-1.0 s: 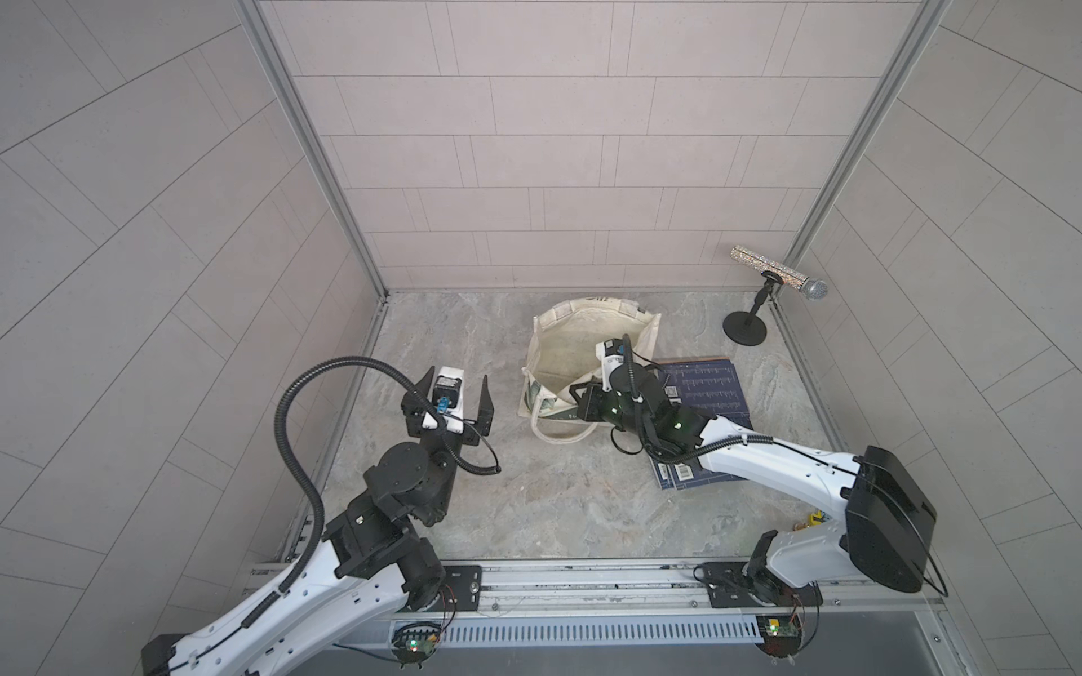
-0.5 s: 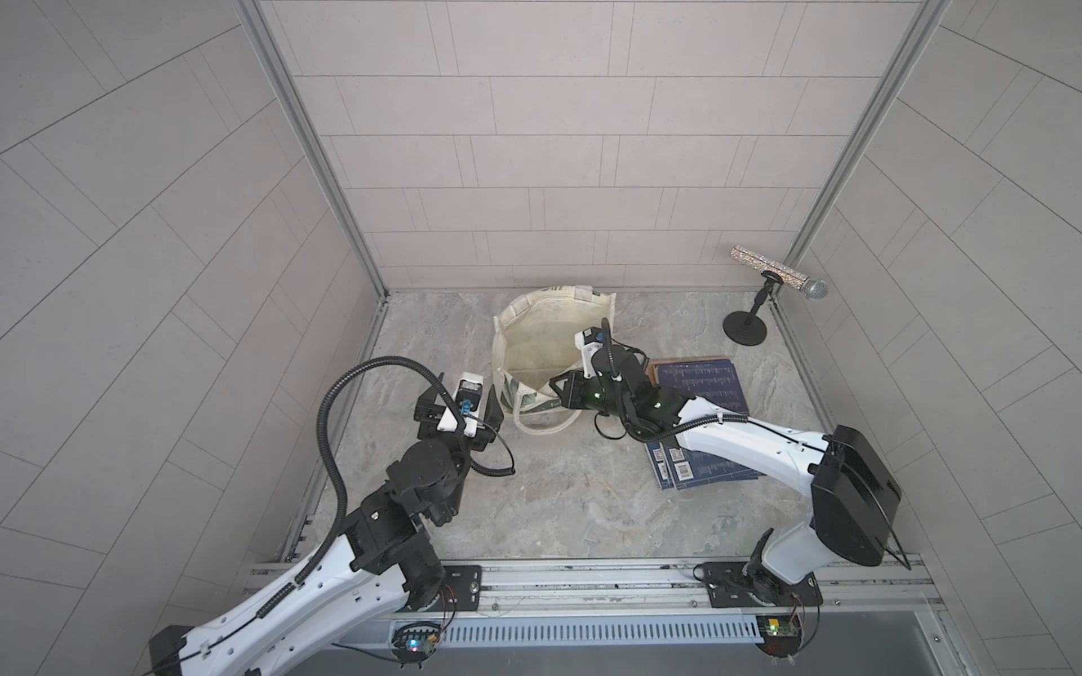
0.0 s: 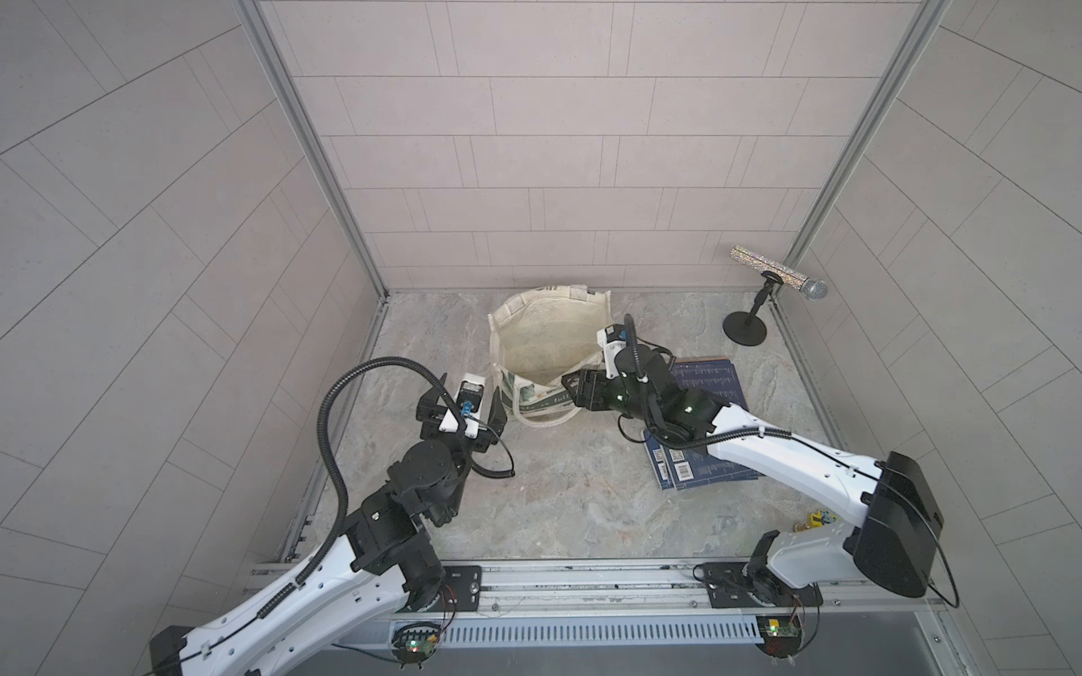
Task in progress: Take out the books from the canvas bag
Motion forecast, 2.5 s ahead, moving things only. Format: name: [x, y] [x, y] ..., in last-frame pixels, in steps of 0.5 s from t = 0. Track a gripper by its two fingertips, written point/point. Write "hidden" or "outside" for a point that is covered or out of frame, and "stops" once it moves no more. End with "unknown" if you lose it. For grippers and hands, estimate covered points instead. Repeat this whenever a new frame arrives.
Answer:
left gripper: [446, 373]/[497, 387] [438, 373]/[497, 384] [402, 377]/[465, 373] [390, 394]/[456, 382] [390, 402]/[451, 387] [409, 391]/[463, 381]
right gripper: [561, 379]/[573, 401] [587, 373]/[602, 407] [688, 389]/[683, 406] [712, 392]/[766, 390] [702, 384]/[761, 380] [703, 384]/[761, 379]

